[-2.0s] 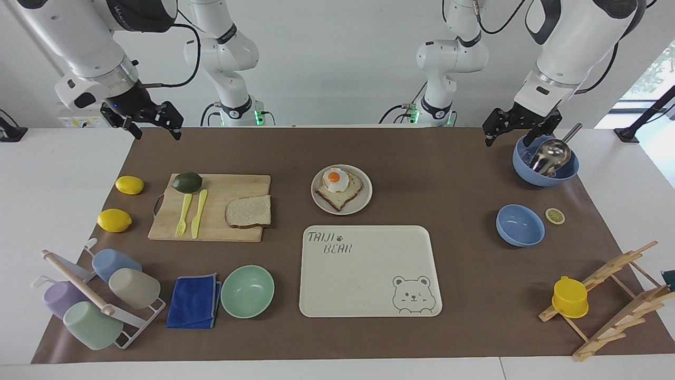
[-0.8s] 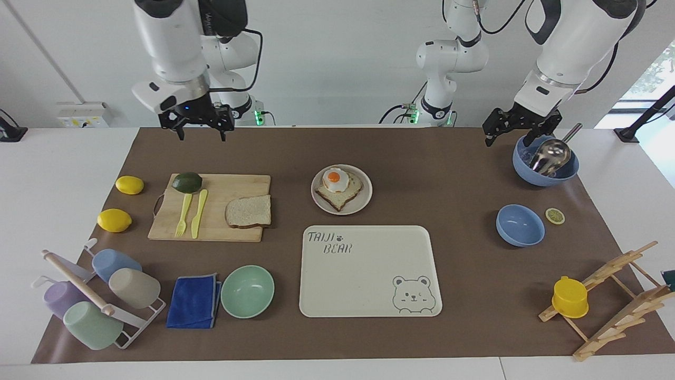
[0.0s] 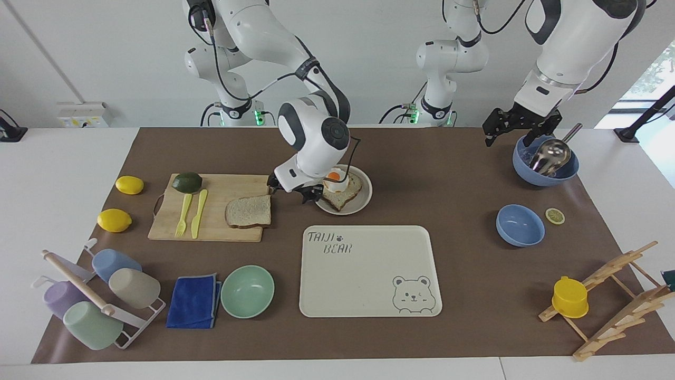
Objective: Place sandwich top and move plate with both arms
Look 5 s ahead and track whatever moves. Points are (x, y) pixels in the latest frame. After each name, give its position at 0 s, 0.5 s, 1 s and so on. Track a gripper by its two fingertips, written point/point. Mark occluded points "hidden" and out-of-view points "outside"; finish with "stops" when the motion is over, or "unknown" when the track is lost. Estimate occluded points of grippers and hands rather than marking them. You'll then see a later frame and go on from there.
plain bread slice: (248, 211) (248, 211) (248, 211) (248, 211) (247, 211) (307, 182) (326, 181) (335, 186) (340, 188) stops
robot's left gripper: (490, 143)/(525, 143) (490, 143)/(525, 143) (490, 143)/(525, 143) (490, 143)/(525, 143) (490, 143)/(525, 143) (491, 144)/(526, 143) (495, 144)/(530, 143) (498, 144)/(533, 143) (499, 145)/(533, 144) (483, 152)/(516, 152) (416, 163)/(446, 164)
robot's right gripper: (274, 192)/(302, 201) (259, 203)/(284, 211) (255, 204)/(278, 210) (252, 206)/(270, 211) (260, 206)/(264, 207) (318, 169)/(321, 170) (338, 169)/(341, 170) (346, 175)/(349, 175) (341, 169)/(366, 170) (272, 147)/(307, 151) (181, 138)/(218, 141)

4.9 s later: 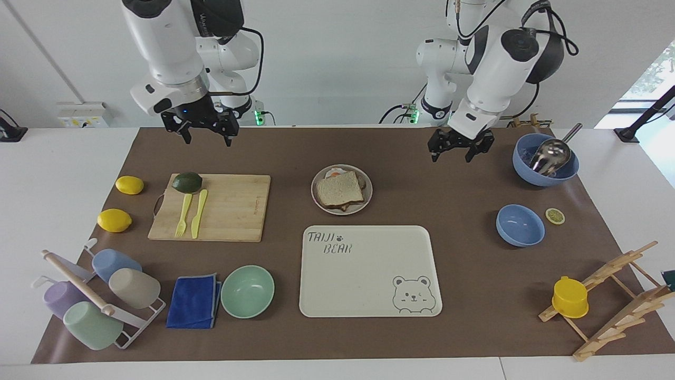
plain bread slice: (340, 189) (340, 189) (340, 189) (340, 189) (340, 189) (341, 190) (349, 196) (369, 214) (376, 256) (370, 273) (368, 274)
round white plate: (342, 190) (342, 190) (342, 190) (342, 190) (342, 190) (343, 191) (352, 195) (372, 212) (379, 253) (373, 269) (370, 271)
fried egg: (335, 179) (335, 179) (335, 179) (335, 179) (335, 179) (337, 180) (346, 184) (363, 199) (369, 238) (364, 254) (362, 255)
bread slice with egg topping: (340, 190) (340, 190) (340, 190) (340, 190) (340, 190) (341, 191) (350, 197) (371, 215) (377, 255) (372, 272) (369, 273)
robot's left gripper: (437, 159)/(468, 159) (372, 177)/(399, 179) (365, 183)/(389, 185) (363, 187)/(381, 188) (366, 189)/(376, 190) (369, 189)/(370, 190) (377, 193)/(379, 193) (405, 203)/(407, 203) (413, 246)/(415, 245) (405, 263)/(407, 263) (400, 262)/(405, 262)
robot's right gripper: (192, 141)/(229, 144) (172, 138)/(209, 142) (160, 137)/(197, 140) (152, 137)/(189, 139) (149, 138)/(186, 140) (143, 140)/(181, 141) stops

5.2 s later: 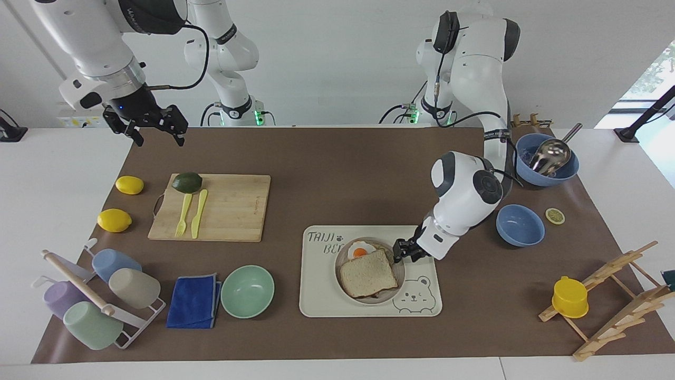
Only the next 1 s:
robot's left gripper: (397, 261)/(412, 260) (451, 233)/(480, 231) (495, 162)/(527, 158)

